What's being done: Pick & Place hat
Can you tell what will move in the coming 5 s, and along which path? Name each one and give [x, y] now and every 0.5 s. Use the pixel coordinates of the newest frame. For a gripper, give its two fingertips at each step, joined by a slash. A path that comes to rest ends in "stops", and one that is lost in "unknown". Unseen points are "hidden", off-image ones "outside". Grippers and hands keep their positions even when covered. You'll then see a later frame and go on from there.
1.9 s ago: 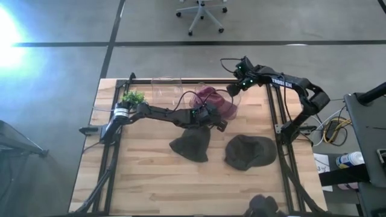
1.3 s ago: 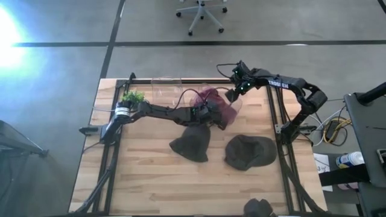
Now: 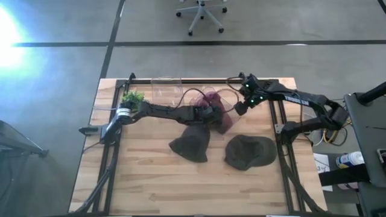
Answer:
maroon cap: [216, 113] [216, 113] [215, 112] [213, 104] [212, 97] [210, 96] [210, 96] [212, 96] [215, 96] stops
clear plastic container: [216, 112] [216, 112] [216, 112] [214, 104] [212, 97] [210, 96] [211, 96] [212, 96] [215, 96] stops
robot's left gripper: [220, 115]/[222, 118] [203, 116]/[207, 118] [198, 120]/[201, 121] [197, 100]/[201, 101] [195, 89]/[198, 90] [194, 89]/[198, 91] [192, 97]/[195, 99] [197, 102]/[200, 104] [196, 101]/[199, 103] [188, 138]/[189, 142] [177, 138]/[179, 141]
robot's right gripper: [237, 109]/[241, 106] [234, 104]/[239, 101] [230, 103]/[234, 100] [232, 108]/[236, 104] [225, 101]/[230, 97] [235, 97]/[240, 93] [241, 103]/[246, 99] [242, 105]/[246, 101] [241, 105]/[246, 101] [237, 116]/[240, 112] [229, 134]/[231, 130]

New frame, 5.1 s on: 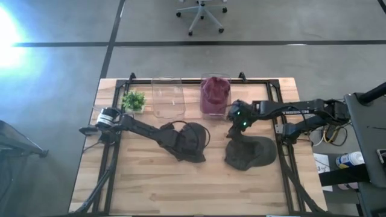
black cap: [189, 143] [191, 143] [191, 143] [191, 143] [191, 143] [191, 143] [191, 143] [190, 143] [188, 144] [178, 142] [181, 149]
clear plastic container: [168, 99] [168, 99] [168, 99] [168, 99] [170, 98] [176, 97] stops
robot's left gripper: [177, 139]/[178, 142] [181, 129]/[183, 133] [176, 88]/[180, 89] [180, 86]/[184, 86] [181, 90]/[185, 91] [191, 90]/[194, 91] [193, 87]/[196, 88] [190, 142]/[192, 146] [181, 153]/[183, 156] [161, 126]/[164, 128] [174, 141]/[177, 142]
robot's right gripper: [227, 138]/[228, 133] [219, 135]/[222, 131] [219, 130]/[223, 126] [221, 130]/[225, 126] [221, 130]/[225, 125] [223, 130]/[227, 126] [223, 131]/[227, 127] [217, 137]/[220, 133] [213, 142]/[216, 137] stops

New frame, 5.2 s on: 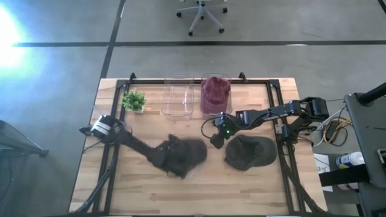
black cap: [184, 154] [185, 155] [185, 155] [186, 154] [190, 140] [195, 140] [196, 150] [196, 154] [198, 156] [195, 153] [188, 146]
dark gray cap: [250, 152] [248, 153] [246, 153] [243, 154] stops
robot's left gripper: [179, 154]/[182, 156] [182, 154]/[185, 157] [174, 147]/[176, 150] [182, 154]/[184, 157] [179, 143]/[181, 146] [169, 127]/[172, 130] [182, 156]/[184, 157] [193, 153]/[195, 155] [200, 157]/[201, 160] [200, 156]/[201, 159] [191, 145]/[192, 147]
robot's right gripper: [210, 143]/[214, 139] [214, 158]/[217, 155] [205, 165]/[209, 162] [197, 161]/[200, 159] [206, 146]/[206, 145] [212, 137]/[212, 137] [220, 148]/[220, 148] [212, 149]/[212, 148] [208, 150]/[207, 150] [201, 143]/[201, 143] [201, 139]/[201, 139]

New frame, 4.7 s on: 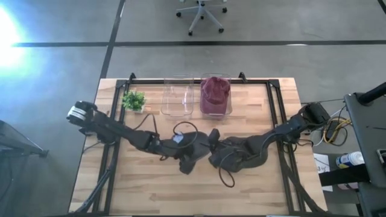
black cap: [194, 151] [184, 142] [183, 124] [181, 95] [185, 82] [180, 87] [177, 89] [177, 93] stops
robot's left gripper: [197, 152]/[198, 154] [187, 135]/[188, 137] [175, 105]/[177, 108] [168, 109]/[170, 113] [162, 113]/[165, 116] [153, 119]/[156, 122] [152, 130]/[155, 132] [152, 126]/[155, 129] [152, 127]/[155, 129] [158, 131]/[161, 132] [160, 131]/[163, 132]
robot's right gripper: [201, 143]/[201, 143] [201, 138]/[201, 138] [199, 129]/[199, 129] [190, 110]/[191, 110] [188, 93]/[188, 93] [181, 97]/[181, 97] [172, 101]/[173, 102] [165, 114]/[171, 113] [174, 122]/[178, 119] [187, 95]/[190, 90] [187, 92]/[190, 87]

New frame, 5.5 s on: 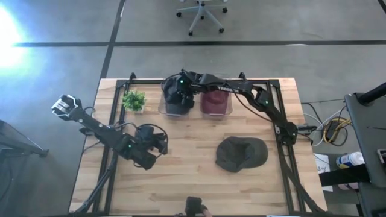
dark gray cap: [241, 154] [241, 154] [241, 154] [241, 154] [241, 154] [241, 154] [241, 154] [234, 156] [222, 161] [217, 162] [210, 163]
robot's left gripper: [165, 134]/[167, 136] [166, 132]/[169, 133] [167, 130]/[170, 131] [167, 130]/[170, 131] [174, 129]/[176, 131] [184, 134]/[185, 137] [202, 143]/[203, 146] [222, 149]/[223, 152] [216, 150]/[218, 153] [212, 157]/[213, 160] [208, 158]/[209, 162]
robot's right gripper: [185, 94]/[186, 89] [191, 96]/[192, 90] [183, 89]/[184, 83] [188, 93]/[189, 88] [201, 96]/[203, 90] [235, 128]/[239, 122] [260, 145]/[265, 141] [244, 152]/[248, 149] [243, 149]/[247, 145] [245, 156]/[248, 154] [238, 158]/[241, 156]

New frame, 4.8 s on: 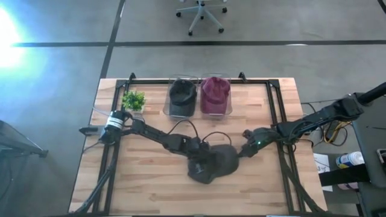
dark gray cap: [212, 163] [206, 163] [203, 157] [205, 133] [210, 146] [211, 159] [209, 157] [208, 154] [207, 154] stops
robot's left gripper: [208, 159]/[209, 162] [210, 159]/[211, 162] [208, 152]/[209, 156] [188, 123]/[190, 126] [191, 132]/[193, 135] [217, 163]/[218, 166] [213, 154]/[214, 157] [181, 137]/[184, 140] [190, 147]/[192, 148] [205, 156]/[207, 158] [206, 156]/[208, 158]
robot's right gripper: [237, 157]/[239, 156] [229, 160]/[232, 158] [218, 162]/[219, 160] [223, 135]/[223, 135] [228, 139]/[228, 139] [228, 150]/[228, 150] [225, 144]/[225, 144] [226, 144]/[226, 144] [225, 144]/[225, 144] [215, 142]/[215, 142] [214, 142]/[214, 141]

